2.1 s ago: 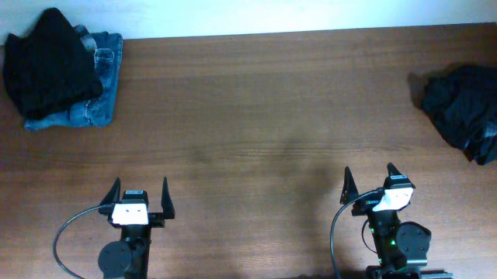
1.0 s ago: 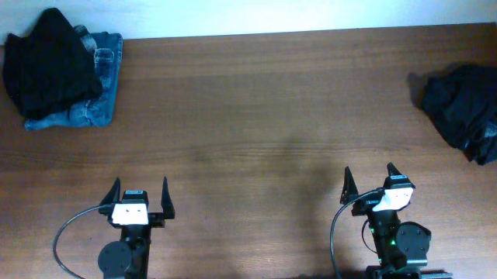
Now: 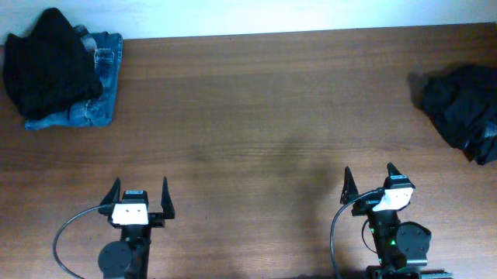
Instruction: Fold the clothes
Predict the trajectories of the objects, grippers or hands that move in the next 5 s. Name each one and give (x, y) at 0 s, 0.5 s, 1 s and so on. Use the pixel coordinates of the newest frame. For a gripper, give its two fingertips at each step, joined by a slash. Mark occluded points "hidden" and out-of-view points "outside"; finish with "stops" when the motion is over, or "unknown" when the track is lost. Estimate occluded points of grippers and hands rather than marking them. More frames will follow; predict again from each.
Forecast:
robot's right gripper: (348, 168)/(389, 165) (348, 168)/(389, 165) (338, 171)/(376, 163) (330, 183)/(369, 157) (366, 131)/(415, 124) (454, 83)/outside (479, 104)/outside (495, 123)/outside (488, 140)/outside (495, 144)/(495, 144) outside

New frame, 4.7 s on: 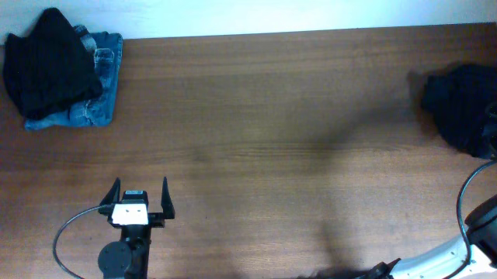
black shirt with white logo: (471, 111) (474, 105) (475, 93) (317, 103) (318, 114) (358, 126) (384, 133) (389, 132) (390, 130) (373, 130) (334, 128)
robot's right gripper: (492, 140)/(492, 140) outside outside (329, 44)/(329, 44) (349, 37)/(349, 37) (425, 28)/(426, 28) (490, 49)/(491, 49) (493, 60)/(495, 61) (391, 51)/(393, 52) (334, 66)/(334, 66) (279, 82)/(279, 82)

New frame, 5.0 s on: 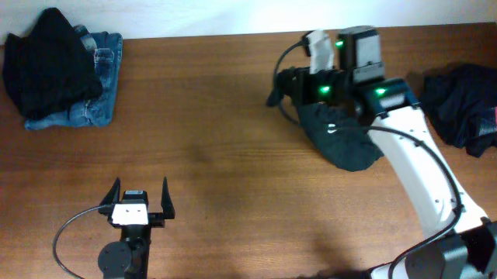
black shirt with white logo: (334, 128) (294, 136) (307, 139) (339, 136) (399, 143) (453, 181) (473, 201) stops
robot's right gripper: (279, 82)/(279, 82) (234, 112)/(236, 111) (242, 108)/(242, 108) (381, 90)/(381, 90) outside outside outside outside outside (491, 117)/outside (489, 118)/outside

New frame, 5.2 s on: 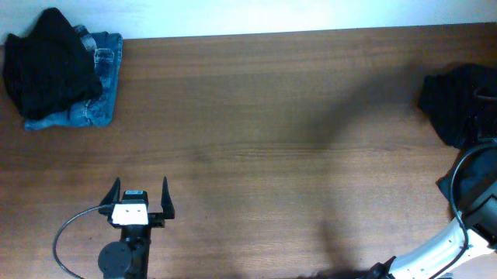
black leggings with red waistband: (462, 108) (462, 108) (461, 108) (461, 109) (460, 110) (460, 111) (460, 111) (460, 111) (460, 111) (462, 109) (435, 104)
robot's right gripper: (477, 122)/(494, 137) (478, 125)/(485, 131) (489, 121)/(493, 124) outside (495, 113)/outside (486, 122)/(495, 131) (487, 126)/outside (480, 134)/(488, 142) (482, 136)/(482, 136) outside (481, 33)/(482, 33)

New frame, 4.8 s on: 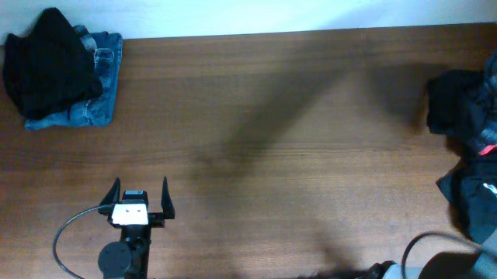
black leggings with red waistband: (467, 107) (387, 101) (348, 107) (309, 114) (286, 118) stops
robot's right gripper: outside (399, 22)/(399, 22) (289, 38)/(289, 38) (212, 83)/(220, 81) (265, 67)/(284, 66) (251, 80)/(267, 79) (237, 84)/(254, 84) (242, 81)/(259, 83) (251, 86)/(253, 86) (248, 83)/(266, 84) (270, 69)/(292, 72)

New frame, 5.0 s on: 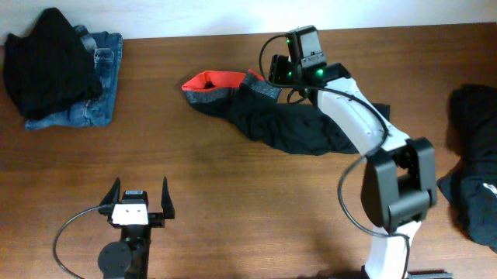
black leggings with red waistband: (286, 118) (286, 118) (286, 118) (285, 118) (283, 118) (271, 128) (263, 135) stops
robot's right gripper: (270, 69)/(292, 72) (263, 79)/(283, 83) (268, 84)/(275, 86) (262, 84)/(263, 84) (208, 97)/(208, 97) (173, 123)/(173, 123) (159, 130)/(170, 126) (202, 88)/(219, 84) (201, 89)/(218, 85) (194, 97)/(211, 93) (198, 103)/(215, 99)

